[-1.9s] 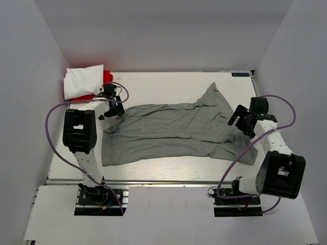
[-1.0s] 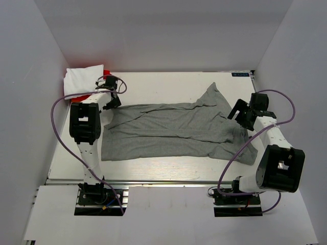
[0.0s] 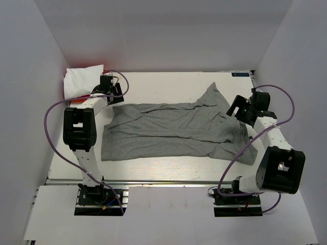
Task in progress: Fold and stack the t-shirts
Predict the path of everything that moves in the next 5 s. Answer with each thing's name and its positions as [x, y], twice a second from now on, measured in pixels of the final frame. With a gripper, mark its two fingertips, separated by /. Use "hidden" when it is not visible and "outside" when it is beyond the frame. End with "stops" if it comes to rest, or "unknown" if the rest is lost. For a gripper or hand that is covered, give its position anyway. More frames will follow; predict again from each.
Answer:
grey t-shirt: [178, 130] [178, 130] [178, 130] [178, 130] [178, 130] [178, 130] [178, 130] [178, 132] [178, 137] [180, 140] [180, 142]
robot's left gripper: [109, 102]/[121, 100] [118, 108]/[119, 108] [117, 106]/[117, 106] [117, 106]/[117, 106] [117, 106]/[117, 106] [117, 106]/[117, 106] [116, 104]/[116, 104] [114, 107]/[114, 107] [110, 118]/[110, 118] [108, 138]/[108, 138] [99, 151]/[113, 142]
robot's right gripper: [228, 113]/[242, 119] [228, 111]/[242, 118] [222, 88]/[235, 92] [211, 94]/[221, 97] [208, 102]/[218, 104] [210, 102]/[213, 104] [211, 99]/[211, 99] [220, 106]/[220, 106] [227, 119]/[227, 119] [226, 140]/[226, 140] [217, 152]/[229, 159]

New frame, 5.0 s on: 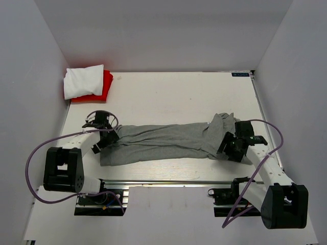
robot's left gripper: [100, 151]/[114, 142] [104, 122]/[118, 114] [124, 131]/[138, 126] stops
robot's right gripper: [218, 153]/[228, 158] [216, 123]/[231, 128] [215, 121]/[228, 125] [218, 120]/[218, 120] [229, 101]/[229, 101] [234, 137]/[234, 137] [235, 158]/[235, 158] [231, 123]/[247, 131] [231, 128]/[244, 134] [234, 133]/[242, 138] [241, 132]/[241, 132]

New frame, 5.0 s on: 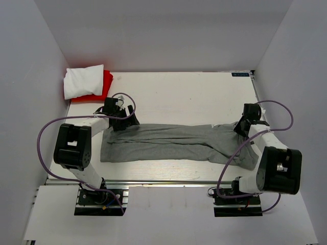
grey t-shirt: [180, 143] [181, 144] [180, 142] [179, 141] [177, 136] [168, 132] [170, 132] [170, 132] [171, 131] [179, 124] [182, 122]
robot's left gripper: [125, 129]/[138, 124] [124, 129]/[137, 125] [120, 123]/[134, 118] [126, 135]/[140, 130] [131, 144]/[145, 140] [149, 164]/[164, 163] [165, 159]/[180, 163] [132, 127]/[150, 126] [122, 147]/[139, 145] [126, 137]/[143, 136] [139, 137]/[155, 139]
robot's right gripper: [240, 132]/[240, 132] [242, 139]/[242, 139] [234, 120]/[249, 127] [217, 137]/[230, 145] [213, 118]/[224, 125] [187, 89]/[198, 95] [176, 90]/[188, 94] [175, 97]/[189, 98] [172, 113]/[186, 115] [184, 97]/[197, 101] [181, 97]/[195, 97]

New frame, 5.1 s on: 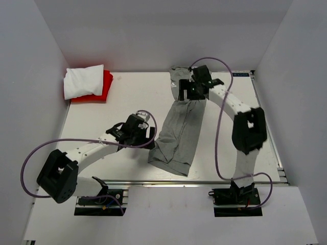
grey t-shirt: [182, 122] [182, 122] [182, 122] [182, 122] [182, 123] [182, 124] [184, 110] [185, 106] [185, 103] [186, 100] [186, 99]
robot's left gripper: [139, 143]/[154, 146] [146, 154]/[155, 156] [150, 157]/[155, 159] [158, 158]/[158, 158] [153, 166]/[153, 166] [155, 165]/[155, 165] [161, 135]/[161, 135] [168, 112]/[168, 112] [171, 97]/[171, 97] [173, 89]/[173, 89] [172, 91]/[172, 91]
robot's right gripper: [179, 99]/[193, 99] [191, 143]/[204, 145] [185, 161]/[197, 165] [182, 165]/[187, 167] [186, 171]/[186, 171] [186, 172]/[186, 172] [190, 143]/[190, 143] [195, 126]/[195, 126] [196, 111]/[196, 111] [198, 103]/[198, 103] [200, 100]/[200, 100]

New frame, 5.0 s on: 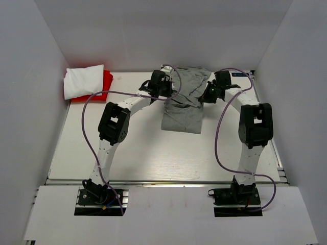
grey t-shirt: [186, 100] [186, 99] [186, 99] [186, 99] [186, 99] [186, 99] [186, 99] [186, 101] [183, 107] [180, 121] [181, 113]
robot's left gripper: [172, 91]/[172, 91] [167, 82]/[180, 85] [152, 99]/[167, 101] [142, 118]/[157, 119] [143, 119]/[157, 121] [155, 127]/[167, 129] [163, 126]/[171, 128] [168, 127]/[169, 127] [160, 137]/[160, 137] [160, 149]/[160, 149] [163, 121]/[163, 121]
robot's right gripper: [200, 100]/[200, 100] [197, 93]/[208, 98] [187, 98]/[200, 100] [176, 101]/[187, 102] [184, 82]/[196, 84] [195, 119]/[209, 122] [194, 127]/[205, 131] [198, 129]/[199, 129] [203, 134]/[203, 134] [205, 151]/[205, 151] [206, 125]/[206, 125]

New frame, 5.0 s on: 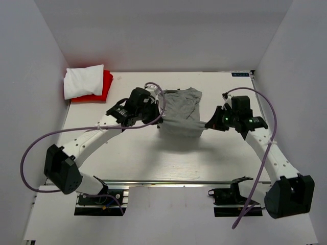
grey t-shirt: [181, 113] [182, 110] [181, 107] [181, 106] [180, 106] [180, 106] [180, 106] [181, 106] [176, 104] [157, 96] [128, 85]
robot's left gripper: [163, 121]/[163, 121] [160, 104]/[160, 104] [160, 93]/[160, 93] [160, 91]/[160, 91] [152, 84]/[166, 83] [154, 96]/[166, 96] [159, 106]/[170, 106] [168, 105]/[172, 105] [169, 103]/[169, 103] [146, 86]/[146, 86] [121, 74]/[121, 74]
robot's right gripper: [206, 125]/[206, 125] [205, 105]/[205, 105] [204, 93]/[204, 93] [202, 92]/[202, 92] [193, 81]/[204, 85] [196, 88]/[207, 91] [196, 102]/[208, 105] [202, 103]/[215, 104] [211, 108]/[226, 110] [216, 109]/[232, 111] [218, 109]/[234, 112]

